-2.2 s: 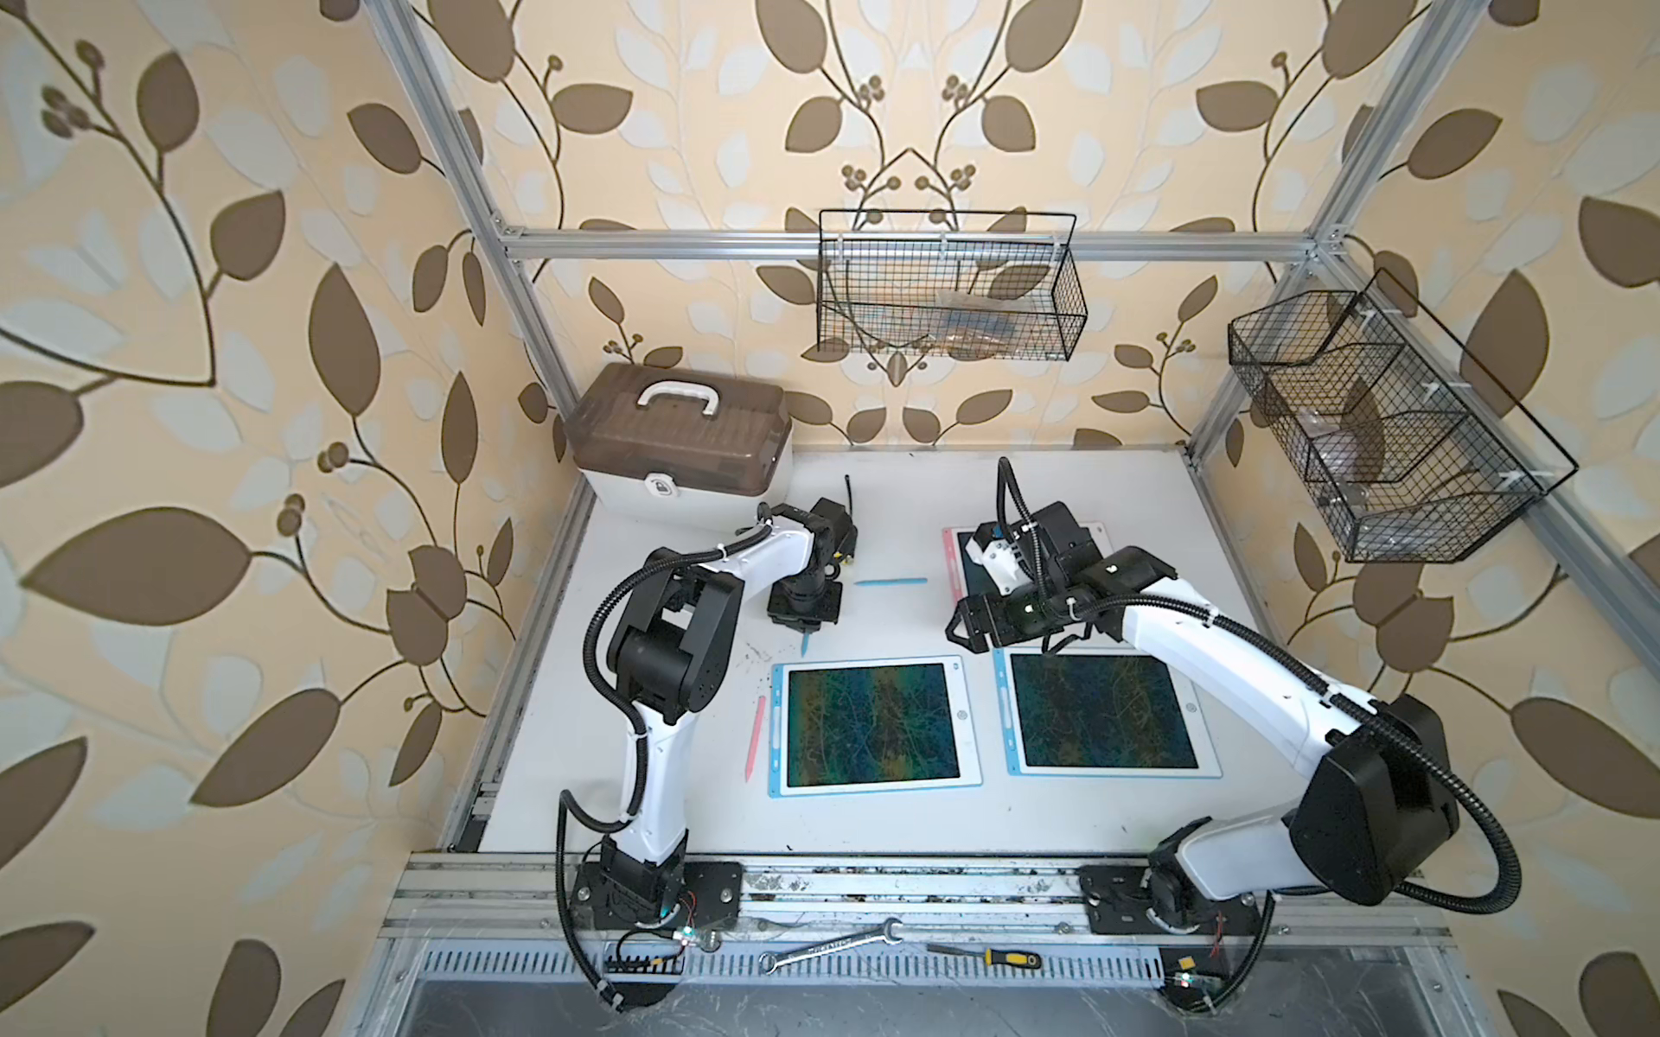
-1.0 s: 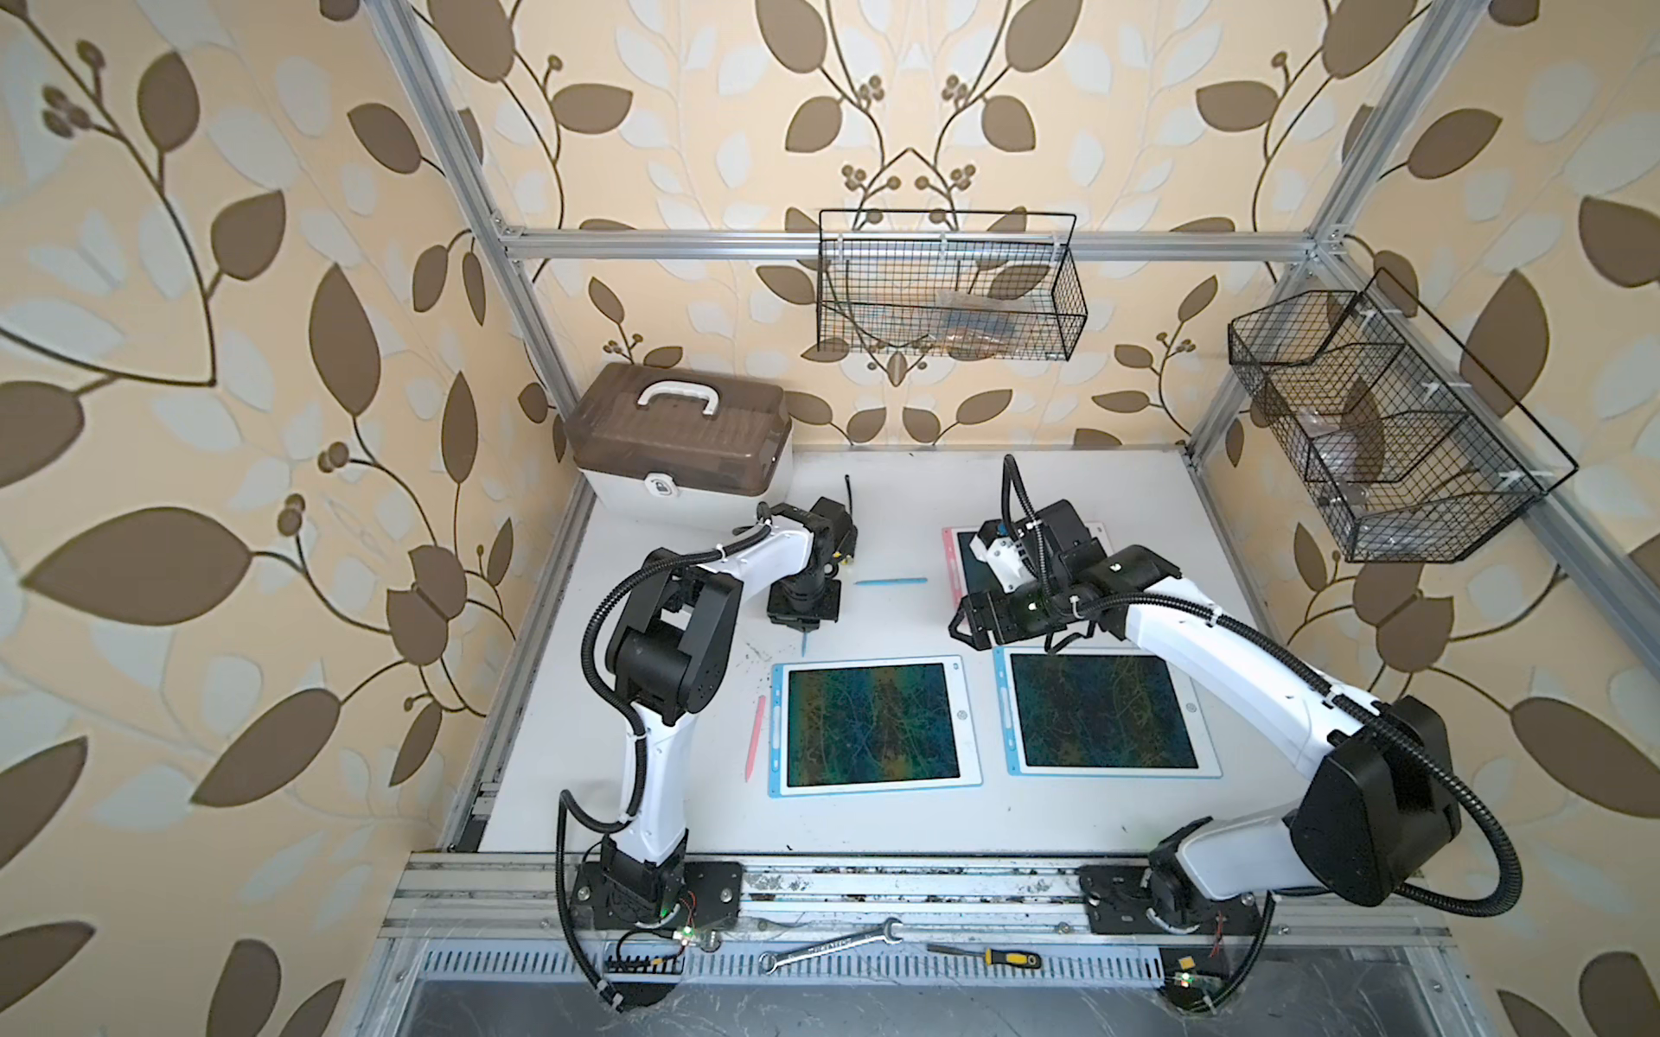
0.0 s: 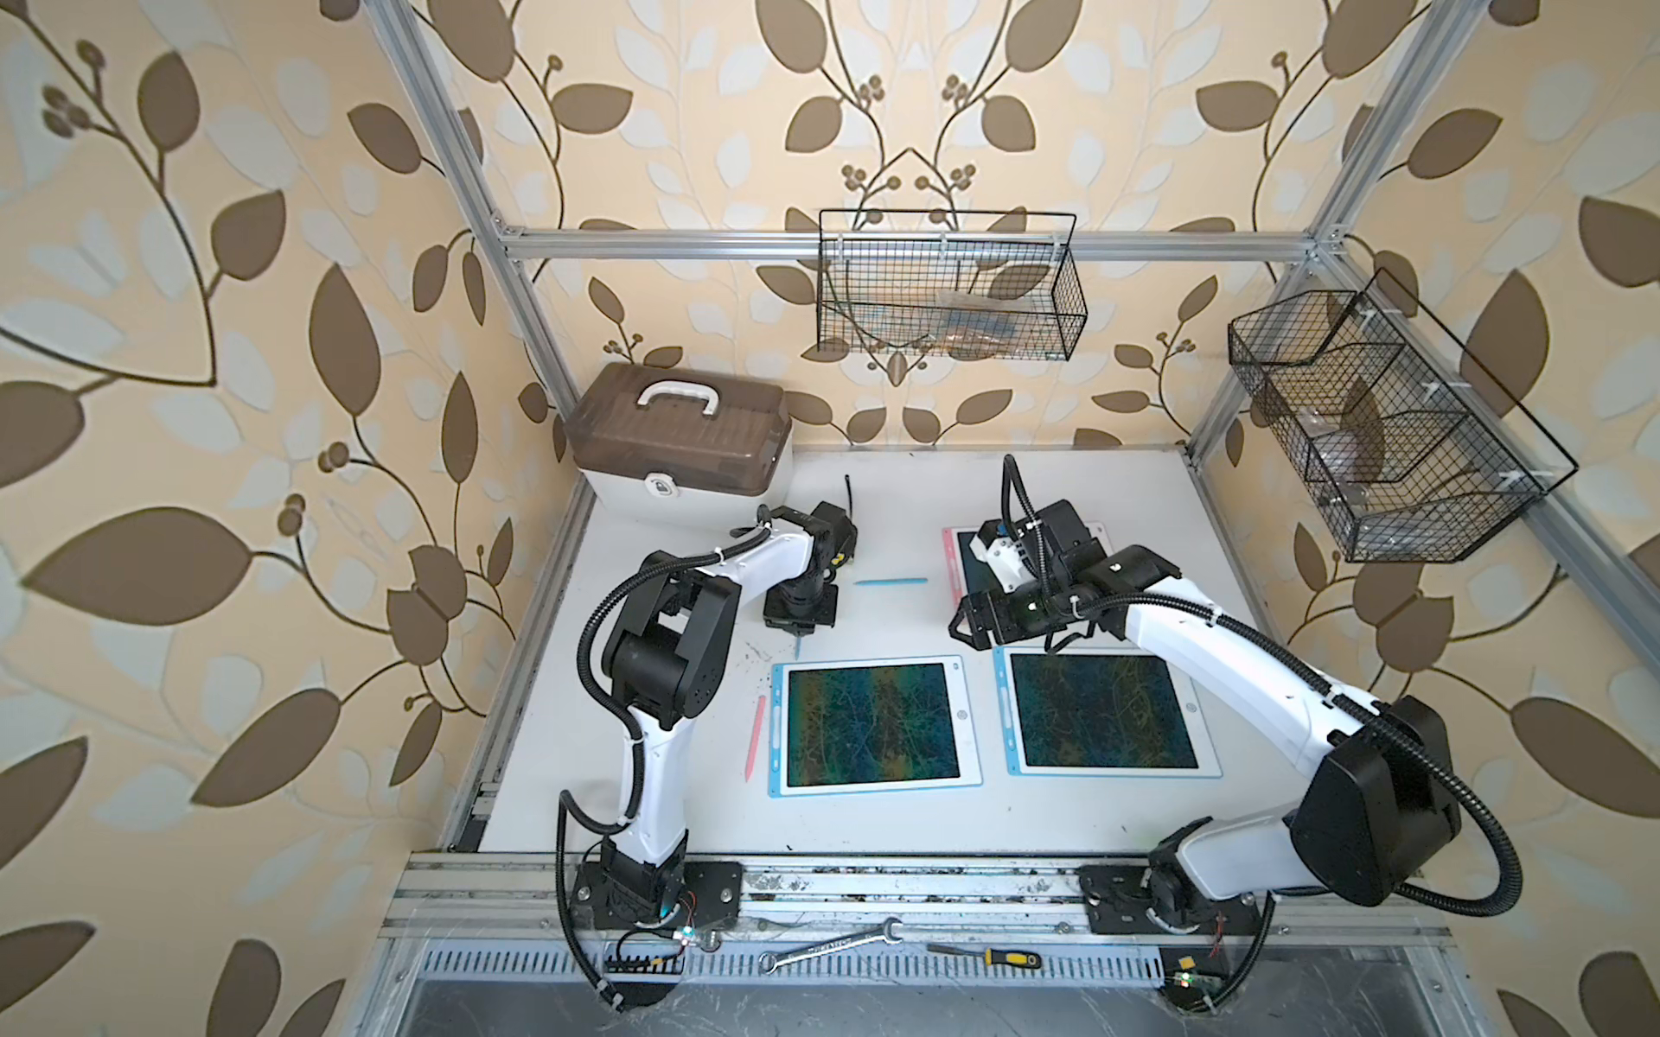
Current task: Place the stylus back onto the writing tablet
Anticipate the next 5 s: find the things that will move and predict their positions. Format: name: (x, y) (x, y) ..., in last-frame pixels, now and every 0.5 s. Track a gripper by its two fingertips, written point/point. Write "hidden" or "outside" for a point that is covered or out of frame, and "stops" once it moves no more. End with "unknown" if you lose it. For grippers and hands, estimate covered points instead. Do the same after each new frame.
blue stylus: (799, 635) (788, 655) (786, 701) (781, 719) stops
robot's left gripper: (800, 632)/(801, 632) (785, 645)/(785, 645) (788, 701)/(788, 701) (775, 716)/(776, 716) (777, 721)/(778, 721) (777, 728)/(778, 728) (773, 729)/(779, 729) (779, 718)/(786, 718) (768, 675)/(785, 673) stops

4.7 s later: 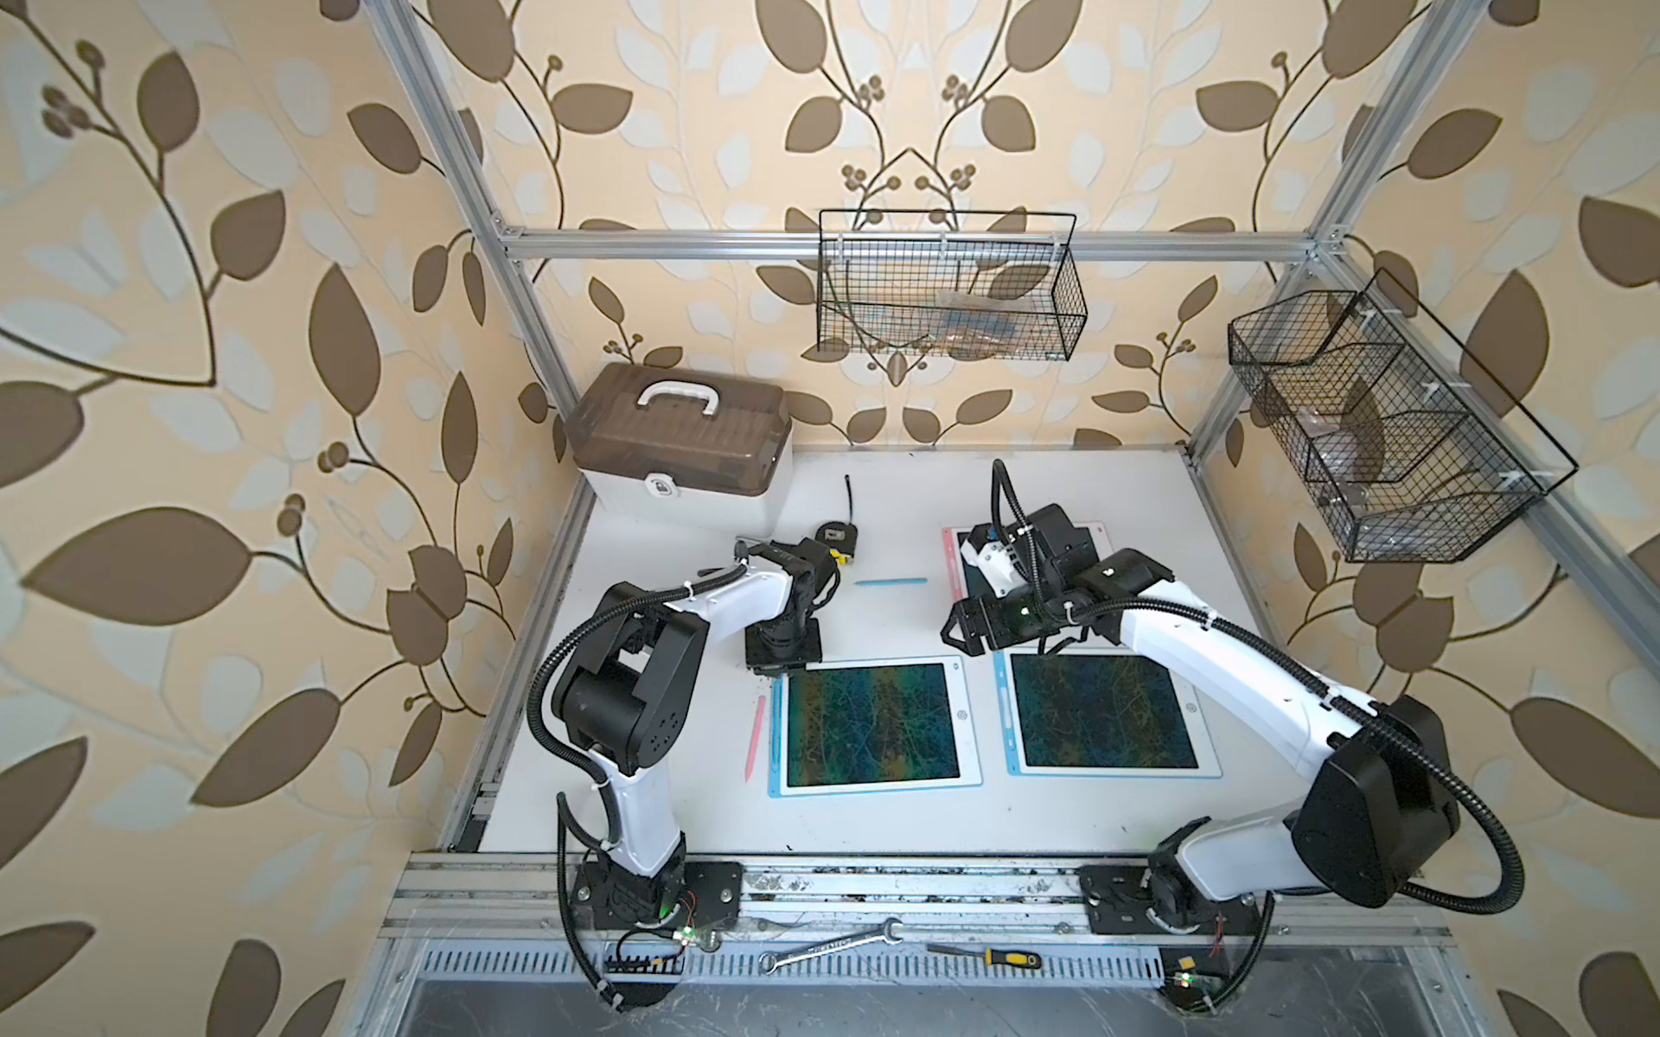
robot's left gripper: (781, 674)/(789, 673) (782, 675)/(790, 675) (782, 678)/(789, 678) (781, 680)/(789, 679) (763, 704)/(764, 704) (768, 716)/(778, 716) stops

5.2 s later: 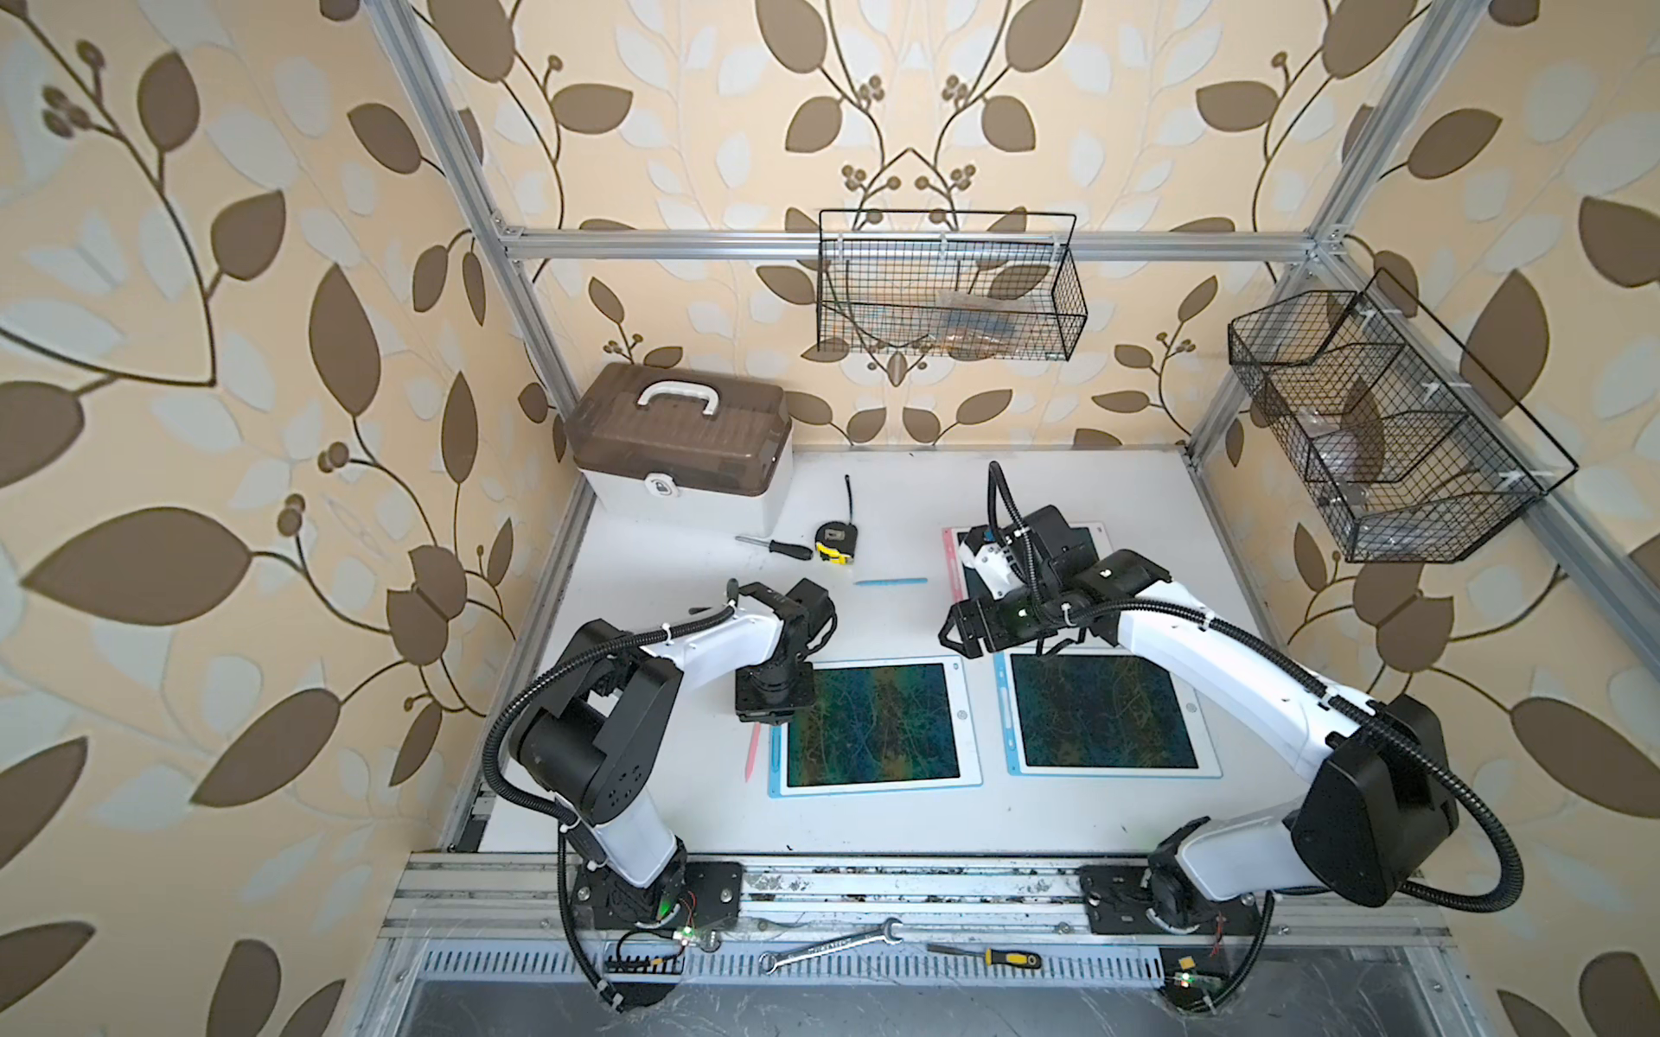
robot's left gripper: (776, 721)/(778, 721) (765, 712)/(788, 710) (764, 703)/(811, 692) (763, 703)/(828, 685) (748, 727)/(815, 710) (750, 717)/(795, 706) (750, 744)/(804, 730) (741, 729)/(772, 719) (739, 734)/(764, 726) stops
robot's right gripper: (941, 639)/(988, 625) (942, 637)/(990, 624) (951, 629)/(999, 620) (950, 661)/(1002, 656) (942, 688)/(998, 690) stops

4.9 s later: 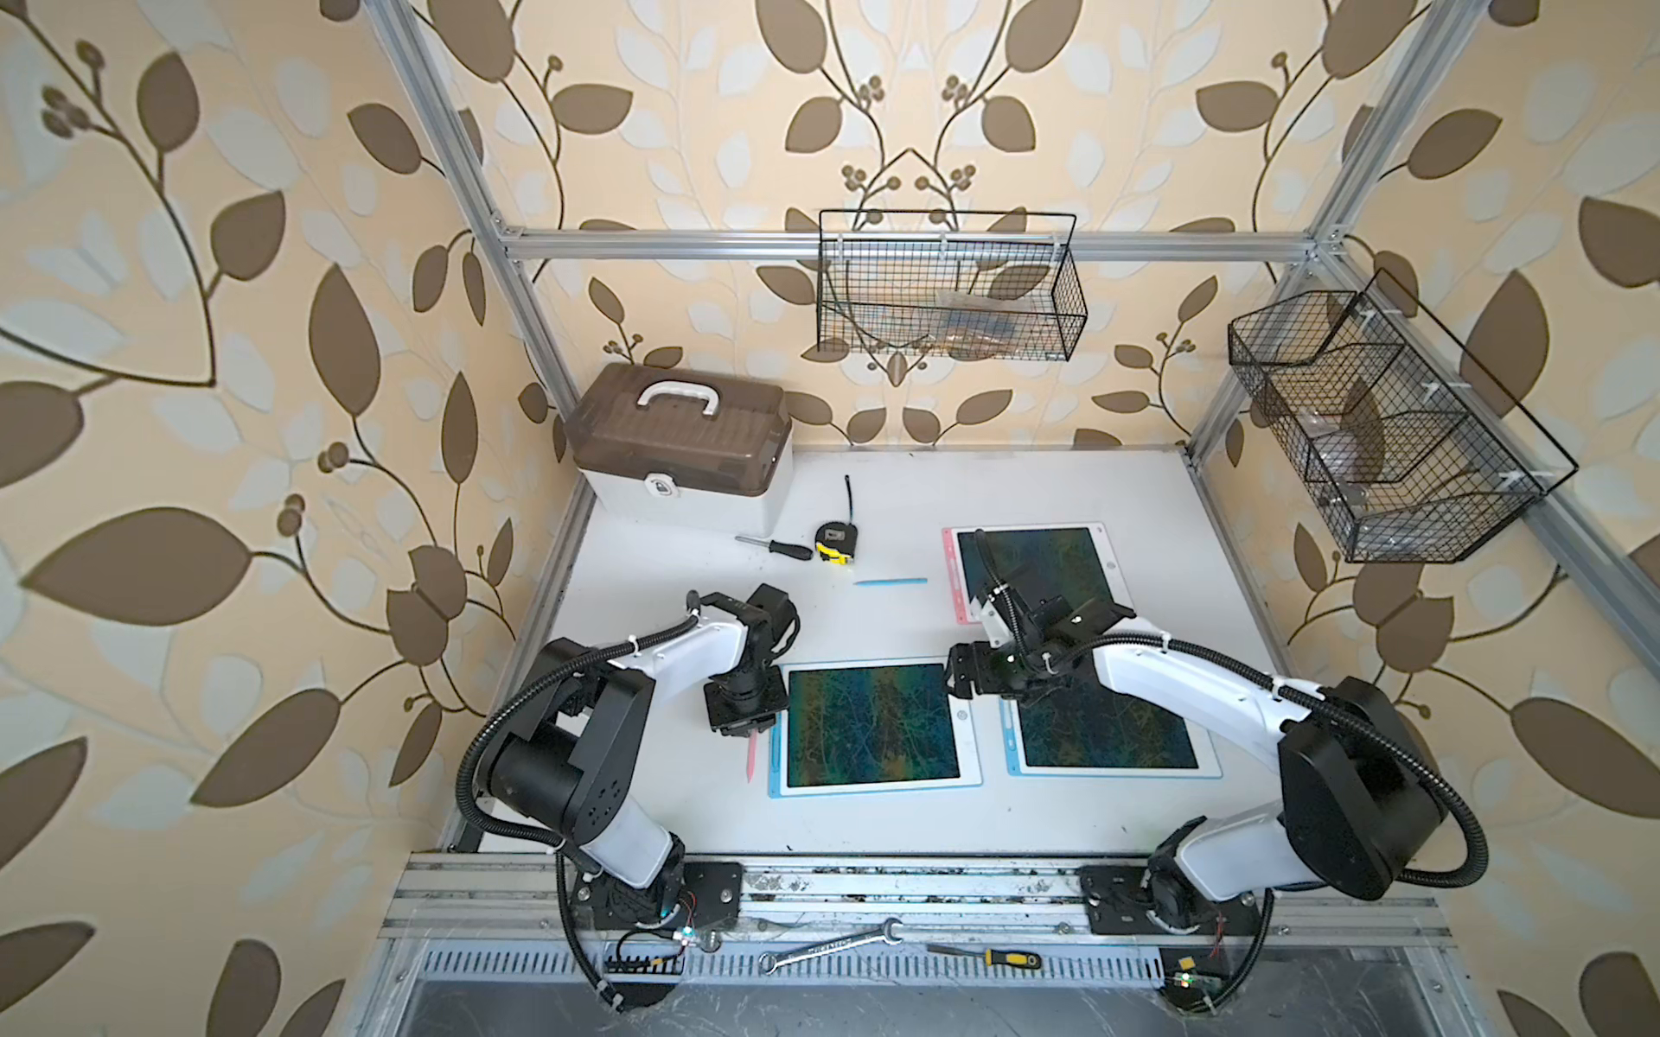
blue stylus: (778, 721) (778, 721) (778, 721) (778, 721) (778, 721) (778, 721) (778, 721) (778, 721) (777, 722) (737, 733) (711, 739)
pink stylus: (752, 736) (749, 730) (739, 711) (739, 676) (750, 640) (775, 608) hidden hidden hidden hidden hidden
blue-edged writing tablet: (874, 726) (874, 726) (874, 726) (874, 726) (874, 726) (874, 726) (874, 726) (874, 726) (873, 726) (834, 734) (809, 739)
robot's left gripper: (747, 732)/(757, 729) (743, 725)/(749, 723) (733, 705)/(736, 704) (739, 663)/(740, 663) (750, 634)/(750, 634) (781, 597)/(783, 598) (781, 593)/(803, 593) (800, 613)/(841, 610) (776, 652)/(828, 642) (765, 661)/(820, 648) (765, 682)/(823, 670)
robot's right gripper: (943, 686)/(995, 687) (950, 680)/(1002, 683) (958, 668)/(1011, 672) (974, 664)/(1027, 669) (984, 670)/(1038, 675) (993, 678)/(1048, 685) (990, 675)/(1045, 682) (953, 697)/(1006, 699) (930, 715)/(983, 714) (879, 726)/(931, 719) (879, 689)/(930, 692)

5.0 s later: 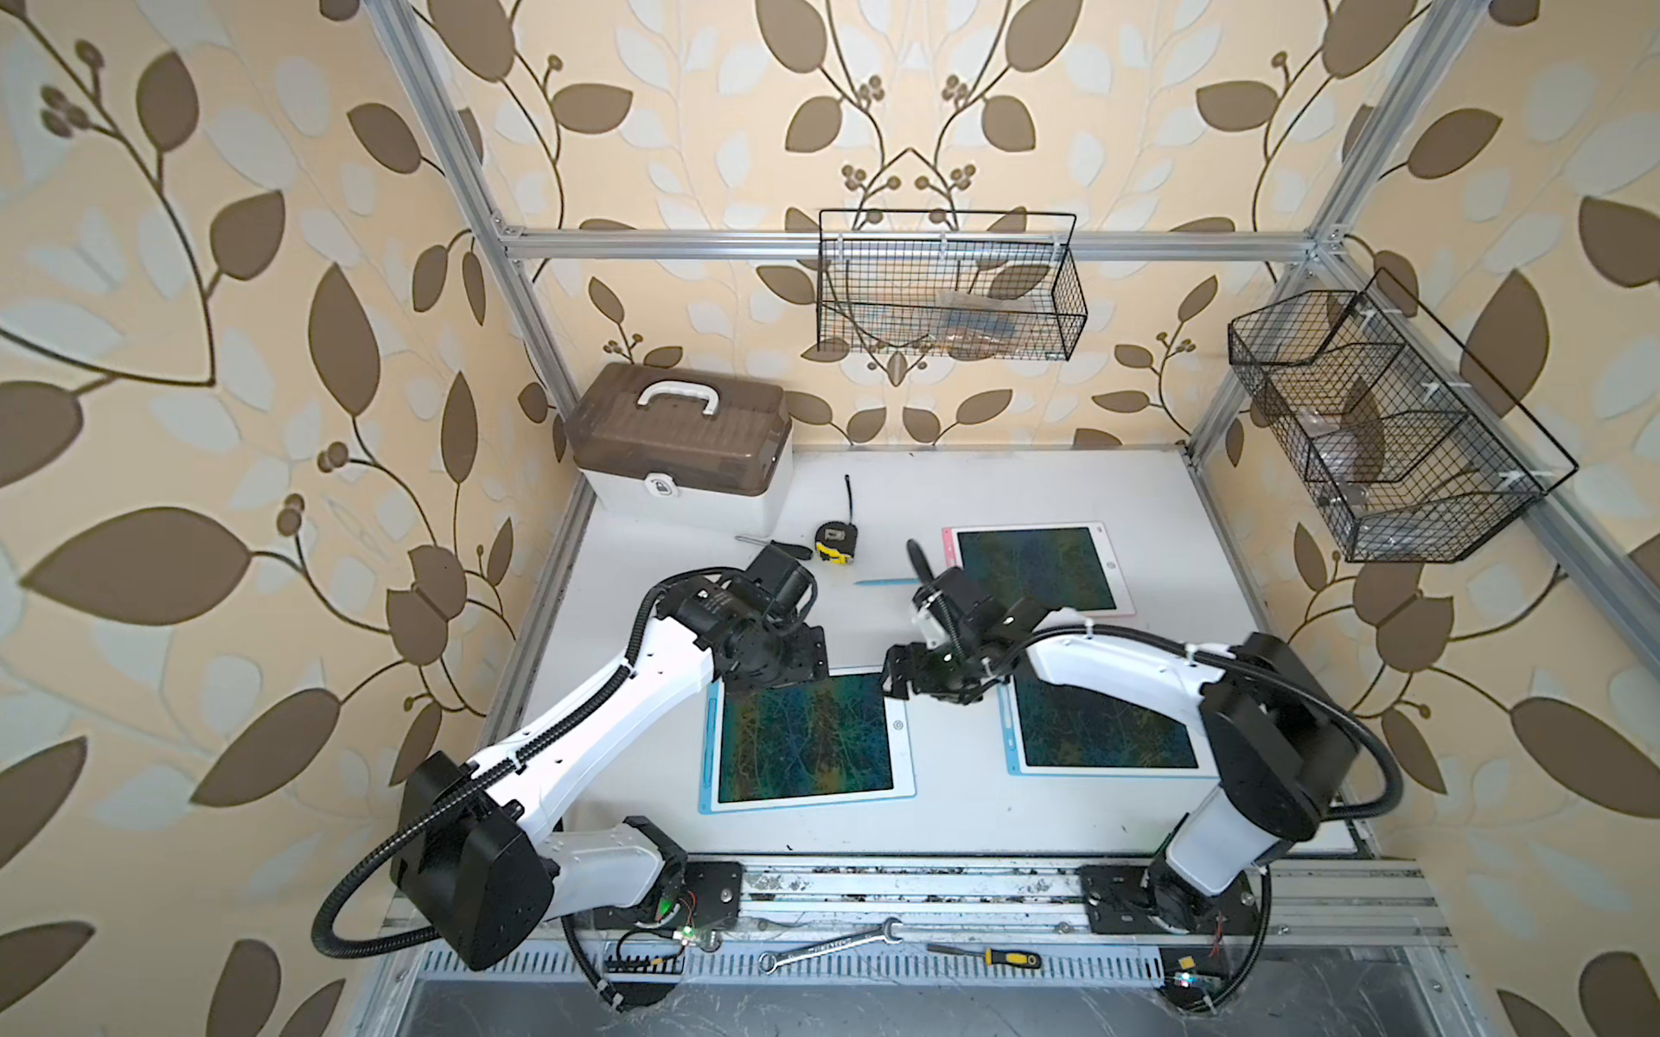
blue stylus: (711, 739) (711, 739) hidden hidden hidden hidden hidden (563, 741) stops
blue-edged writing tablet: (809, 739) (809, 739) (809, 739) (765, 742) (710, 746) (665, 749) stops
robot's left gripper: (765, 682)/(823, 670) (890, 698)/(947, 696) (936, 708)/(990, 705) (893, 731)/(947, 727) (833, 740)/(887, 731) (771, 752)/(824, 736) (783, 729)/(838, 717) (883, 677)/(939, 677) (913, 683)/(968, 689) (919, 677)/(974, 685) (905, 682)/(960, 690)
robot's right gripper: (879, 689)/(930, 692) (1026, 598)/(1075, 617) (1042, 608)/(1090, 625) (1032, 611)/(1079, 627) (1012, 610)/(1059, 624) (993, 613)/(1041, 626) (1006, 606)/(1053, 622) (1098, 613)/(1148, 642) (1164, 629)/(1211, 669) (1173, 647)/(1216, 689) (1154, 644)/(1197, 683)

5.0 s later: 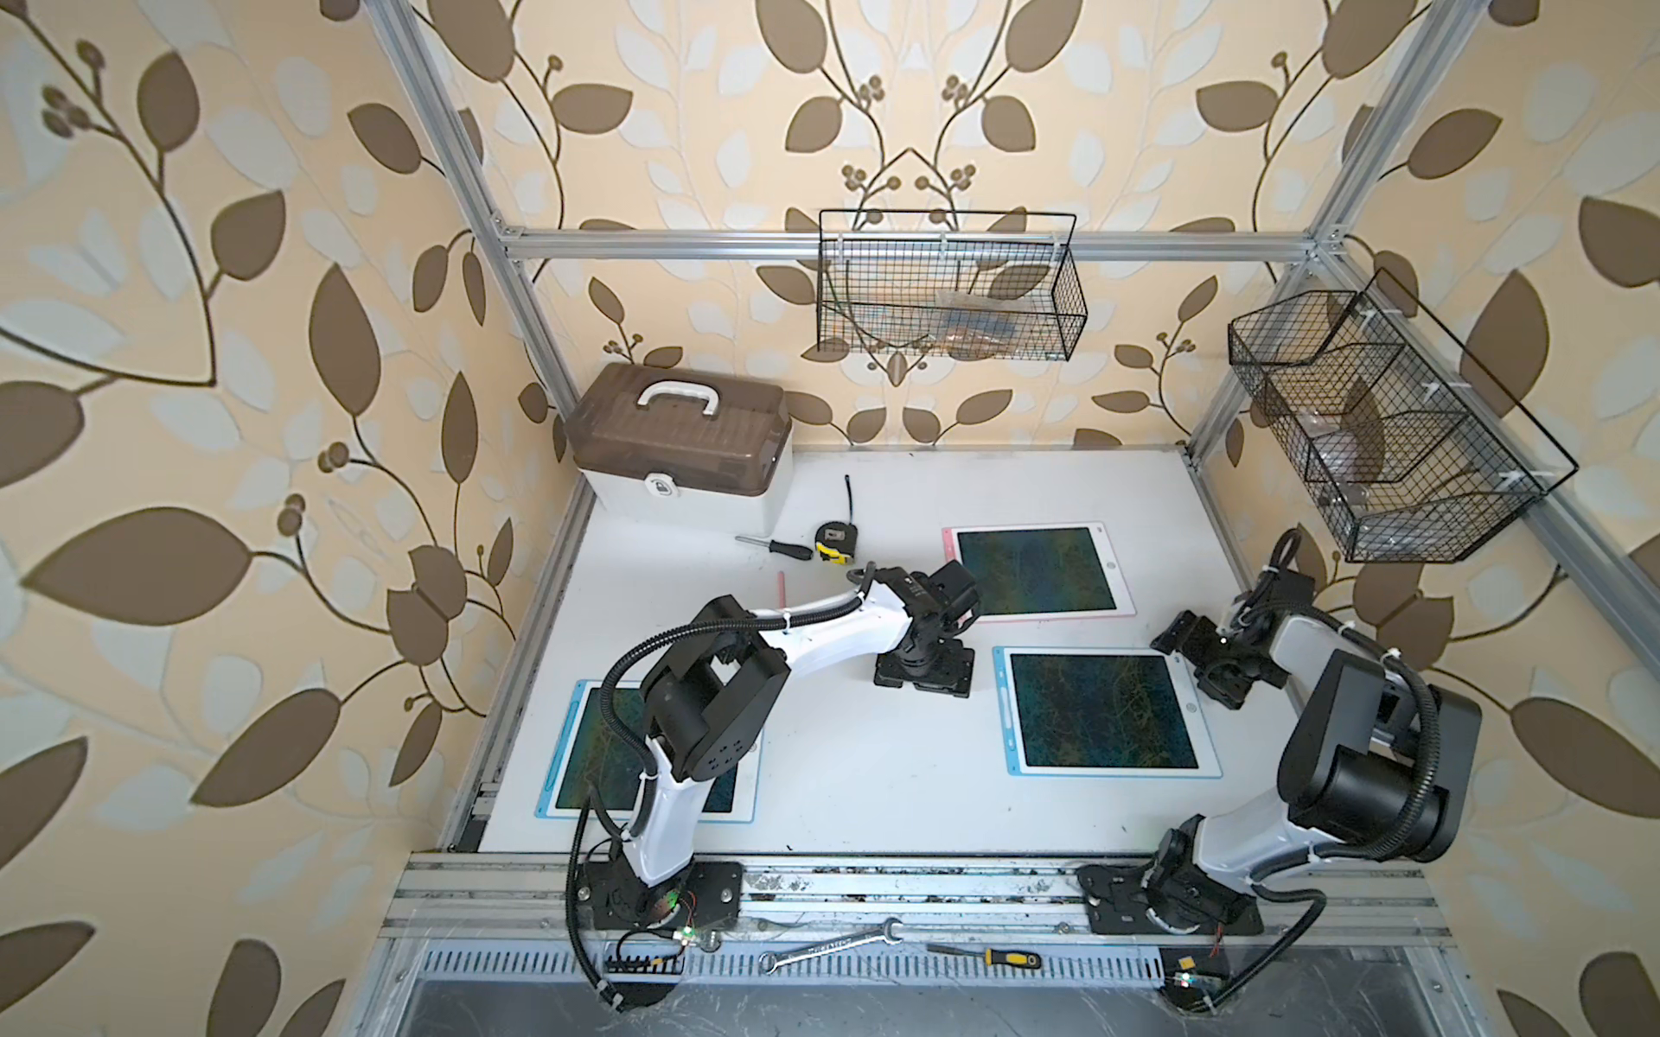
blue-edged writing tablet: (1102, 710) (1069, 718) (1045, 726) (1009, 734) (986, 736) (962, 734) stops
robot's left gripper: (905, 682)/(960, 690) (887, 693)/(941, 698) (893, 694)/(944, 698) (897, 697)/(943, 700) (882, 689)/(925, 688) (858, 679)/(901, 674) (851, 676)/(906, 669) (847, 637)/(902, 639) (869, 597)/(919, 600) (867, 579)/(916, 583) (867, 568)/(916, 576)
robot's right gripper: (1154, 644)/(1197, 683) (1106, 644)/(1152, 677) (1083, 659)/(1131, 692) (1048, 667)/(1096, 696) (1028, 669)/(1077, 696) (1002, 681)/(1052, 705) (1005, 683)/(1057, 707) (1000, 629)/(1055, 648) (993, 630)/(1050, 632) (989, 635)/(1043, 622) (1005, 631)/(1061, 619)

